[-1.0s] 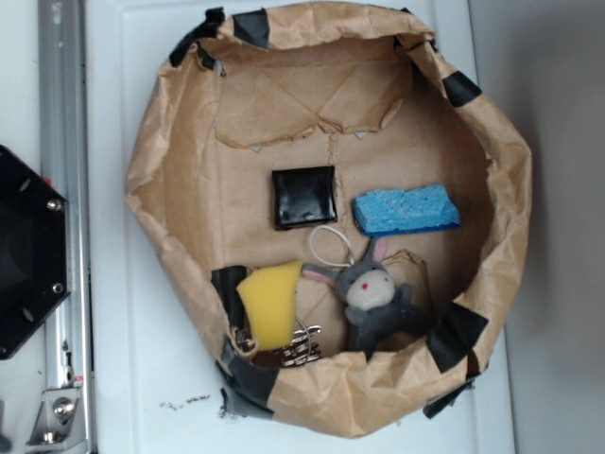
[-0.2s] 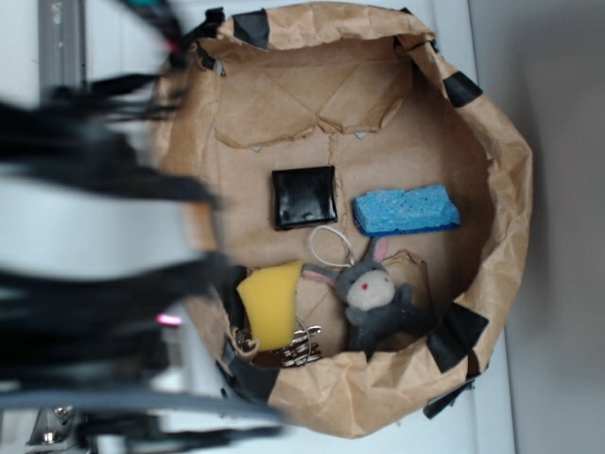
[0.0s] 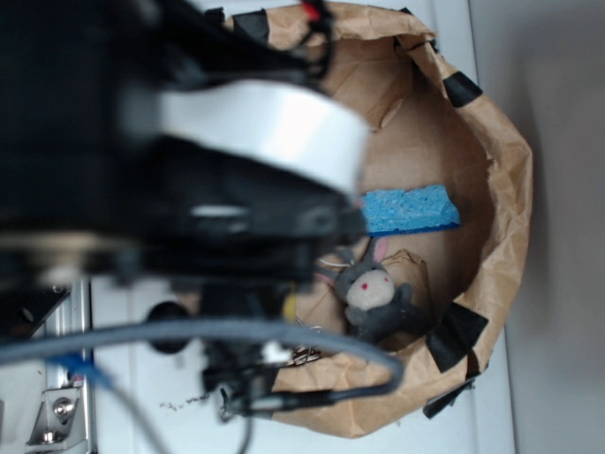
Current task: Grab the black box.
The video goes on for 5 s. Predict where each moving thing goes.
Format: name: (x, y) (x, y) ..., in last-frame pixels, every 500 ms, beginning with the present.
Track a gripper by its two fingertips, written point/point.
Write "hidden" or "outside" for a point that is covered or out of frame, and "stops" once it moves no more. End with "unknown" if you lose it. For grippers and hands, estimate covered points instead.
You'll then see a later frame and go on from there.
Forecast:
yellow sponge: (270, 305) (270, 305) (270, 305) (270, 305) (270, 305) (270, 305) (270, 305) (270, 305) (270, 305) (246, 308) (239, 309)
robot's right gripper: (238, 181)/(250, 318) (294, 152)/(289, 273) (313, 148)/(311, 262) (314, 143)/(305, 235) (319, 134)/(310, 220) (330, 122)/(321, 211) (333, 118)/(324, 204) (324, 133)/(311, 215) (328, 143)/(316, 224) (322, 178)/(310, 256) (316, 191)/(301, 266)

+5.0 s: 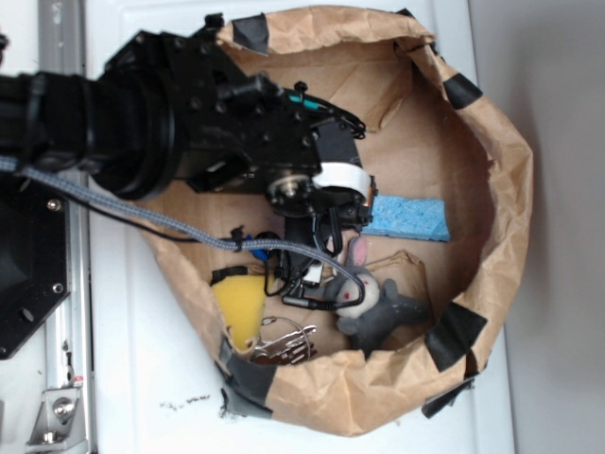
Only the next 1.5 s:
robot's right gripper: (316, 191)/(301, 266) (313, 202)/(305, 253) (310, 202)/(301, 254) (317, 175)/(314, 239)

